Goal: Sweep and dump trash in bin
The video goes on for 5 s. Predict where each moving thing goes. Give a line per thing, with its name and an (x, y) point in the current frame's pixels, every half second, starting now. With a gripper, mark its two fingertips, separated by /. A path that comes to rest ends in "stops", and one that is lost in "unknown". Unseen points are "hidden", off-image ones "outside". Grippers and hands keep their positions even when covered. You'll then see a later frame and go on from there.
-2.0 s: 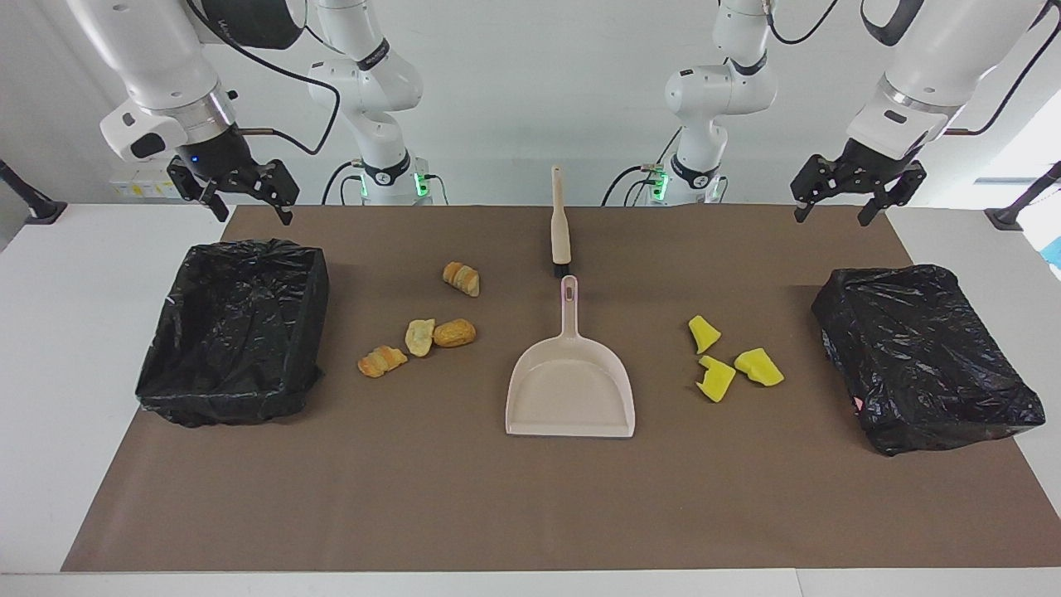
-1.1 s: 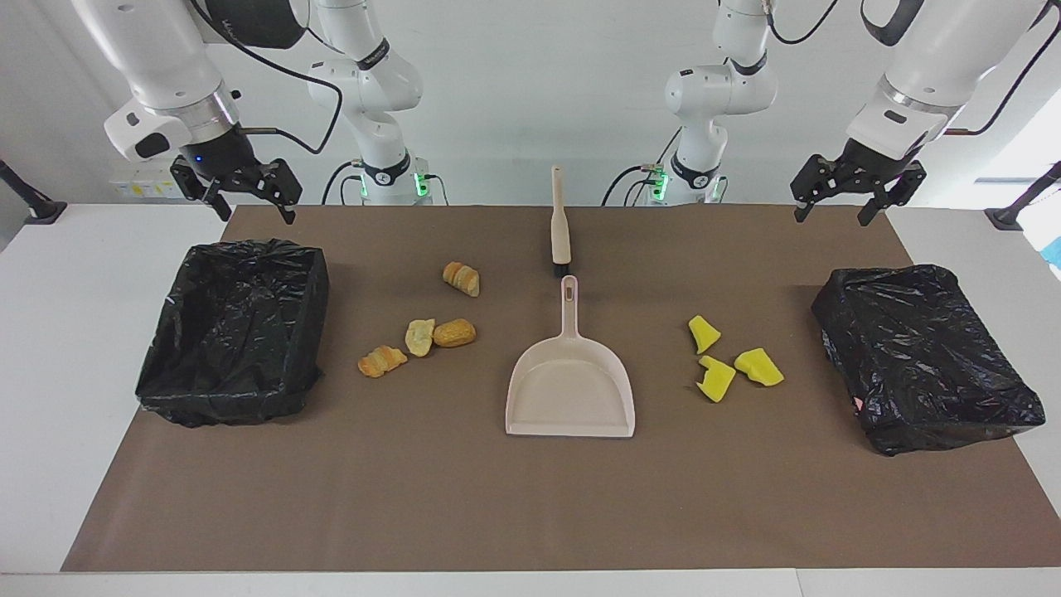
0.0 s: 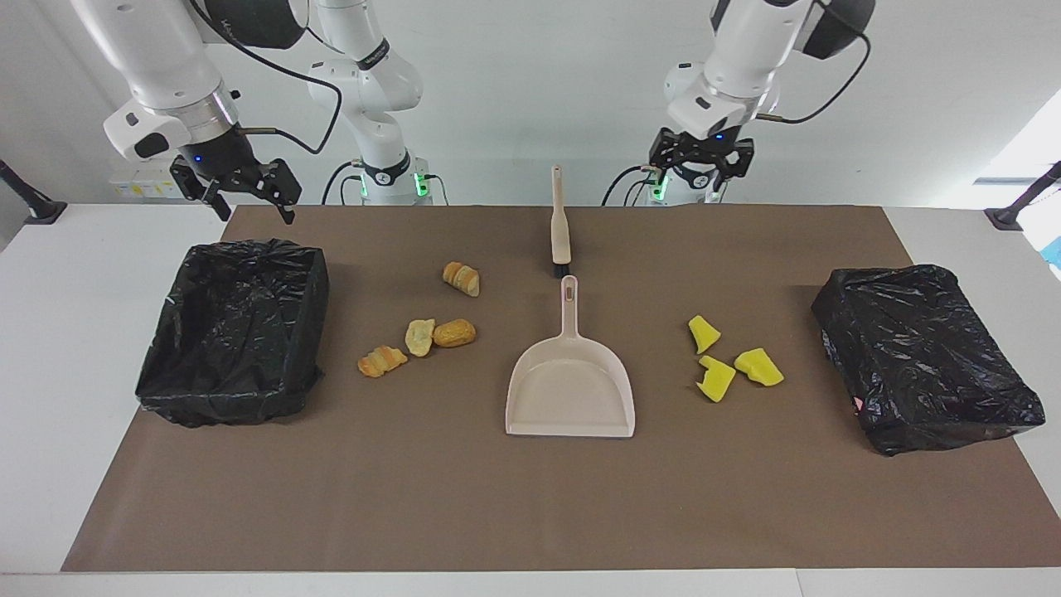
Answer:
beige hand brush: (560, 224) (560, 224) (560, 224) (560, 224) (560, 224) (563, 225) (588, 226) (644, 230) (710, 248) (788, 311) (837, 374)
robot's left gripper: (668, 182)/(719, 188) (569, 183)/(614, 187) (544, 187)/(583, 189) (539, 195)/(577, 196) (541, 200)/(576, 201) (555, 205)/(565, 205) (588, 202)/(599, 203) (670, 192)/(683, 193) (780, 249)/(794, 251) (862, 320)/(877, 323) (832, 336)/(846, 339)
robot's right gripper: (230, 217)/(288, 220) (231, 209)/(289, 213) (273, 232)/(331, 232) (290, 242)/(346, 242) (292, 240)/(347, 240) (293, 239)/(348, 239) (323, 252)/(378, 251) (430, 285)/(481, 288) (519, 292)/(566, 296) (547, 299)/(587, 304) (545, 307)/(576, 310)

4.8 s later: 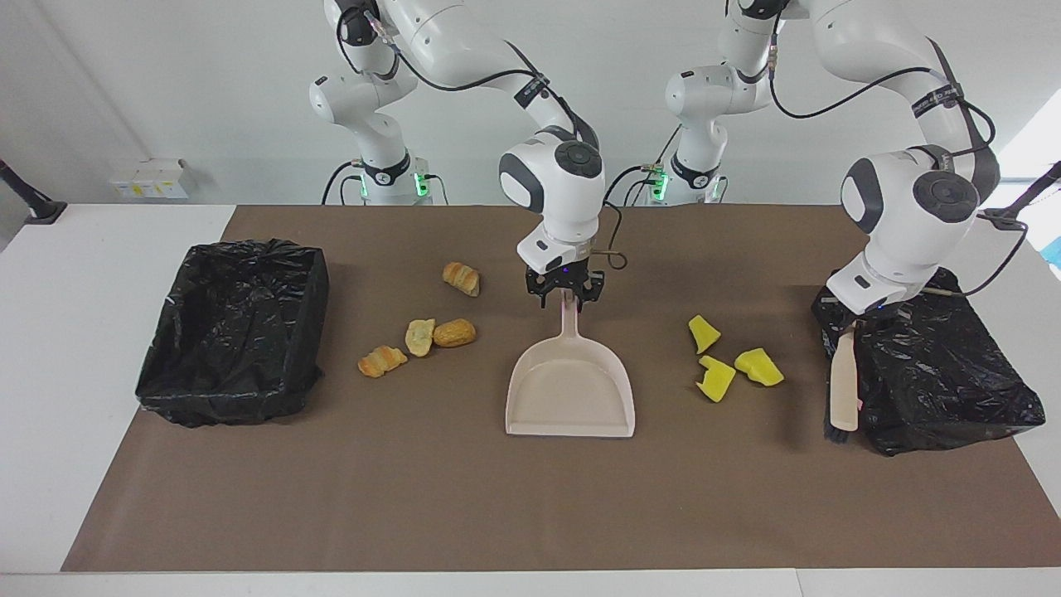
beige hand brush: (844, 375) (822, 370) (787, 352) (770, 346) (759, 346) (762, 357) (748, 347) (726, 330) (672, 315) (632, 295) (634, 286)
pale pink dustpan: (570, 375) (570, 374) (563, 369) (549, 354) (537, 345) (535, 349) (542, 348) (554, 342) (564, 337) stops
yellow sponge wedge: (703, 333) (703, 333) (702, 333) (695, 329) (690, 327) (690, 327) (689, 327) (679, 321) (650, 305) (617, 297) (605, 298)
yellow sponge chunk: (758, 366) (757, 366) (750, 362) (726, 355) (708, 350) (708, 350) (706, 350) (691, 346) (653, 335) (620, 325) (613, 323)
notched yellow sponge piece: (716, 378) (716, 378) (715, 378) (709, 380) (705, 381) (705, 381) (705, 381) (698, 381) (660, 371) (623, 360) (611, 357)
robot's left gripper: (841, 336)/(856, 340) (814, 329)/(828, 333) (786, 315)/(799, 317) (739, 298)/(751, 299) (762, 315)/(775, 317) (764, 323)/(777, 327) (748, 307)/(761, 309) (705, 293)/(717, 293) (641, 281)/(652, 282) (620, 266)/(631, 266) (635, 251)/(648, 252)
robot's right gripper: (544, 305)/(579, 310) (553, 309)/(568, 310) (552, 306)/(567, 306) (510, 279)/(526, 276) (467, 292)/(478, 282) (462, 319)/(469, 306) (473, 332)/(477, 319) (487, 333)/(489, 320) (496, 338)/(497, 326) stops

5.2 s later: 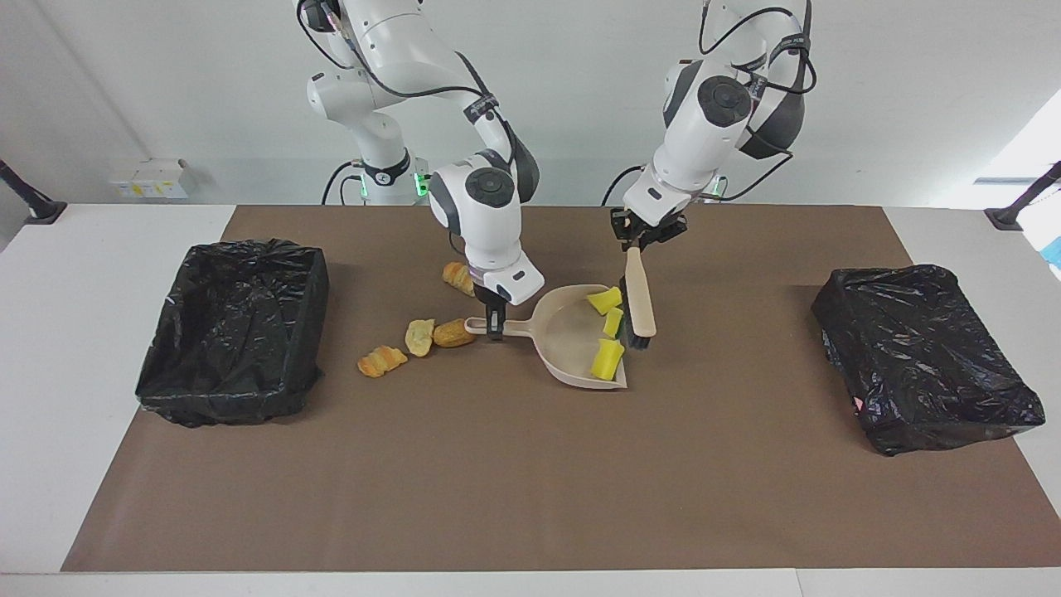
beige hand brush: (637, 287) (740, 298) (742, 292) (668, 275) (591, 260) (585, 260) (584, 261) (580, 261) stops
pale pink dustpan: (570, 335) (567, 330) (517, 328) (418, 323) (296, 315) (209, 301) (192, 288) (153, 246) (146, 234) (181, 239) (276, 269)
yellow sponge wedge: (605, 298) (595, 297) (555, 295) (464, 291) (348, 289) (267, 285) (260, 284) (254, 284) (254, 284) (254, 284) hidden
yellow sponge chunk: (612, 322) (552, 323) (504, 318) (406, 310) (289, 302) (209, 286) (209, 292) (226, 310) stops
notched yellow sponge piece: (607, 358) (584, 353) (533, 354) (429, 351) (308, 344) (220, 331) (207, 320) (183, 290) (193, 300) (207, 335) (207, 335)
robot's left gripper: (657, 254)/(669, 256) (729, 266)/(741, 268) (754, 260)/(766, 261) (645, 237)/(657, 238) (576, 233)/(587, 232) (572, 236)/(583, 236) (571, 238)/(581, 238) (571, 238)/(582, 238) (562, 239)/(602, 238) (632, 263)/(674, 264) (737, 275)/(782, 279)
robot's right gripper: (497, 339)/(498, 326) (494, 334)/(495, 321) (442, 317)/(446, 303) (327, 314)/(335, 299) (190, 298)/(200, 283) (72, 256)/(84, 242) (68, 229)/(78, 214) (49, 198)/(60, 183) (33, 166)/(45, 151) (71, 180)/(83, 166) (191, 226)/(202, 213)

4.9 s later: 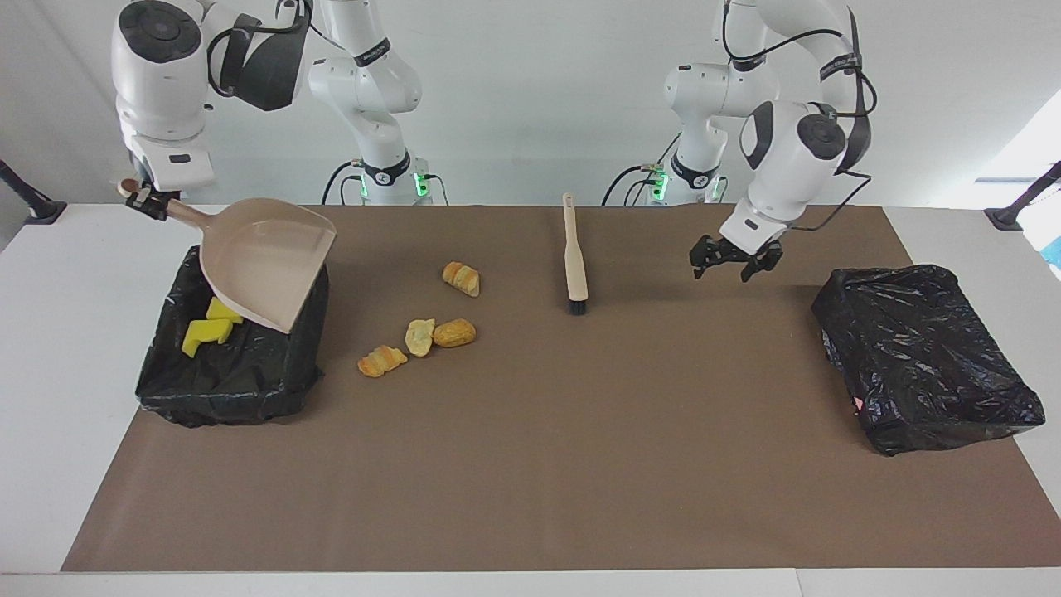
pale pink dustpan: (257, 257) (340, 310) (405, 367) (531, 393) (581, 413) (588, 423) stops
robot's left gripper: (709, 277)/(753, 280) (800, 264)/(854, 269) (806, 258)/(862, 264) (806, 259)/(862, 264) (807, 259)/(862, 264) (807, 259)/(862, 265) (779, 286)/(835, 289) (638, 356)/(688, 354) (575, 357)/(623, 357) (561, 345)/(607, 347) (574, 349)/(598, 350)
robot's right gripper: (164, 218)/(174, 204) (292, 263)/(307, 253) (404, 311)/(421, 307) (528, 321)/(544, 320) (577, 349)/(593, 350) (563, 336)/(611, 336) (535, 288)/(584, 287) (486, 243)/(532, 241) (504, 212)/(545, 210) (532, 214)/(571, 212) (548, 226)/(578, 226)

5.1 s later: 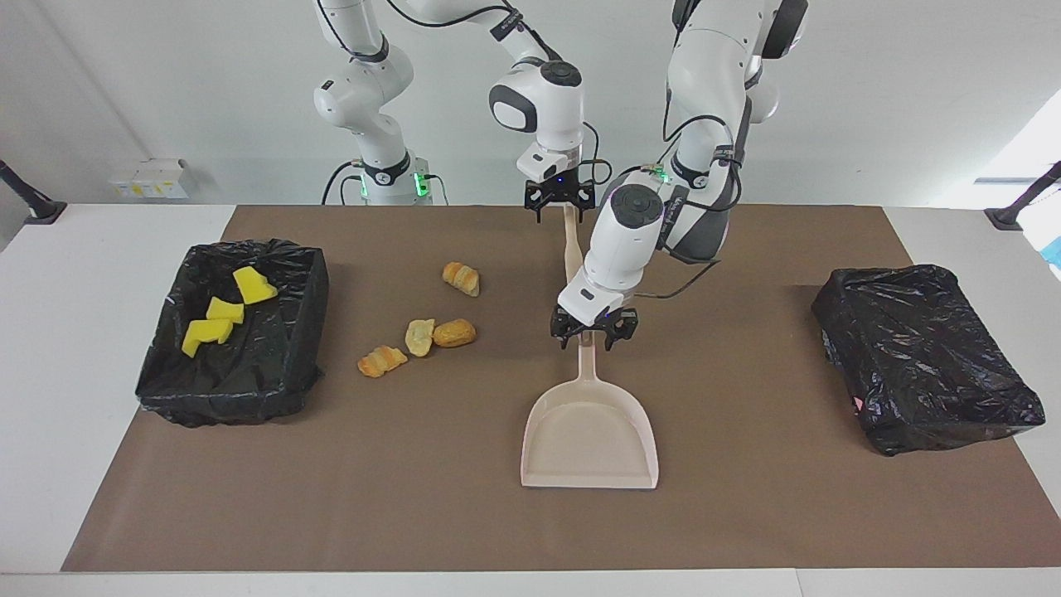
beige hand brush: (574, 259) (574, 259) (577, 260) (541, 259) (463, 267) (400, 291) (361, 306) (398, 305) (452, 310) (527, 312) (571, 301)
pale pink dustpan: (589, 425) (623, 425) (695, 397) (728, 378) (733, 346) (689, 321) (674, 322) (665, 323) (660, 323) stops
golden croissant: (383, 360) (383, 360) (383, 360) (383, 360) (383, 360) (383, 360) (385, 360) (418, 354) (472, 358) (551, 355) (593, 349)
pale bread piece: (419, 337) (419, 337) (419, 337) (419, 337) (419, 337) (419, 337) (419, 337) (427, 327) (477, 328) (552, 328) (596, 322)
brown bread roll: (454, 333) (454, 333) (454, 333) (454, 333) (454, 333) (454, 333) (454, 333) (462, 327) (507, 327) (581, 327) (627, 321)
robot's left gripper: (580, 350)/(596, 351) (627, 341)/(644, 344) (724, 311)/(742, 318) (792, 301)/(808, 311) (808, 286)/(820, 299) (750, 279)/(758, 292) (736, 283)/(744, 295) (732, 283)/(740, 295) (727, 282)/(735, 294) stops
robot's right gripper: (549, 227)/(578, 227) (555, 231)/(577, 230) (567, 235)/(577, 234) (542, 229)/(553, 230) (459, 228)/(471, 230) (390, 258)/(403, 260) (350, 273)/(362, 273) (392, 269)/(403, 269) (445, 277)/(456, 277) (514, 283)/(525, 281) (593, 266)/(604, 263)

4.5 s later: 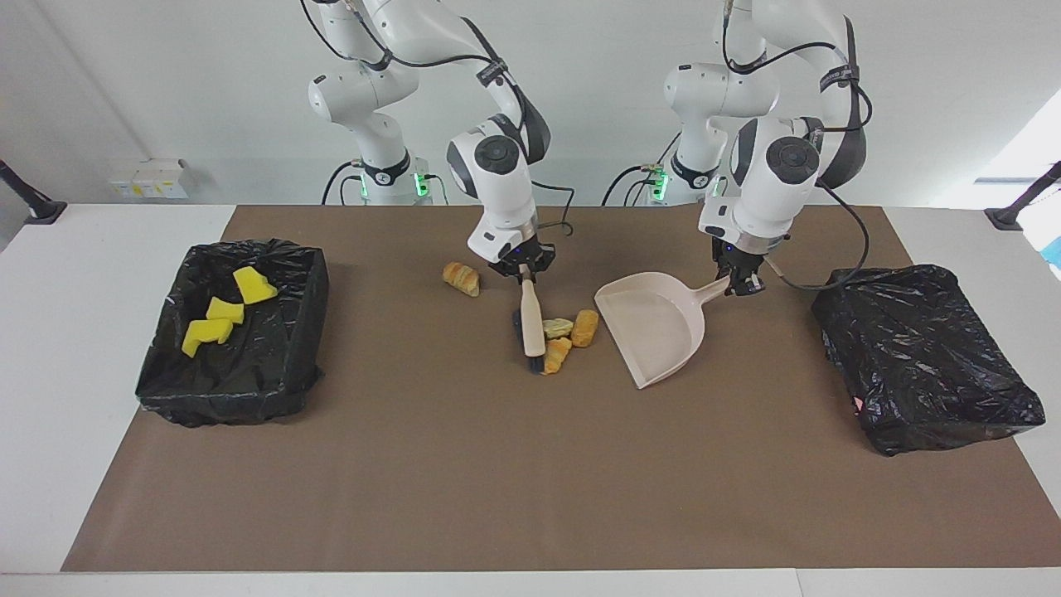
beige hand brush: (530, 312) (573, 300) (616, 289) (555, 274) (457, 240) (443, 244) (481, 265) (514, 272) (574, 276) (575, 268) (555, 245)
pale pink dustpan: (657, 323) (656, 323) (655, 323) (643, 322) (616, 309) (615, 308) (615, 308) (615, 308) (626, 308) (654, 314) (772, 333)
striped croissant piece: (461, 279) (461, 279) (461, 279) (461, 279) (461, 279) (461, 279) (507, 287) (541, 288) (602, 283) (632, 290) (728, 312)
golden croissant: (555, 355) (595, 349) (634, 343) (624, 340) (593, 325) (592, 325) (592, 325) (592, 325) (615, 332) (649, 340) (781, 360)
pale bread piece: (555, 328) (598, 322) (641, 315) (620, 310) (596, 299) (595, 298) (595, 298) (595, 298) (619, 305) (649, 312) (768, 329)
brown bread roll: (585, 327) (629, 321) (673, 315) (662, 313) (634, 302) (633, 302) (633, 302) (633, 302) (649, 317) (680, 323) (803, 332)
robot's left gripper: (723, 282)/(731, 294) (723, 282)/(731, 294) (714, 281)/(722, 293) (695, 278)/(702, 290) (680, 272)/(686, 283) (680, 272)/(686, 283) (680, 272)/(686, 283) (681, 271)/(688, 282) (693, 272)/(701, 284) (733, 278)/(743, 288) (828, 265)/(843, 274)
robot's right gripper: (519, 282)/(530, 281) (597, 264)/(608, 261) (591, 251)/(603, 248) (513, 221)/(524, 223) (470, 204)/(480, 209) (454, 212)/(464, 216) (481, 232)/(492, 233) (546, 247)/(557, 246) (573, 242)/(583, 240) (516, 227)/(527, 225) (551, 212)/(561, 211)

